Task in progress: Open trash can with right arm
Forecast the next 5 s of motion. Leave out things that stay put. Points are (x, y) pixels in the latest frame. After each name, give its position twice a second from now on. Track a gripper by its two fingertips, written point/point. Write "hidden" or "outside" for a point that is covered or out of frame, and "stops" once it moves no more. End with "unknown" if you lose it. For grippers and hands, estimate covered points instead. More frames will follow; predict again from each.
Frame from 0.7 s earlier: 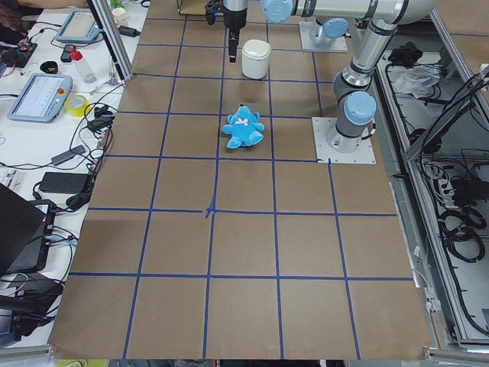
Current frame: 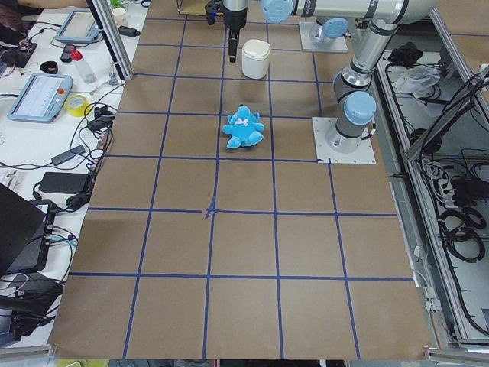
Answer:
right gripper: outside outside outside outside outside (249, 21)/(250, 20) (254, 35)/(257, 34) (257, 41)/(259, 40) (257, 44)/(259, 43) (258, 47)/(260, 47) (255, 36)/(257, 35)

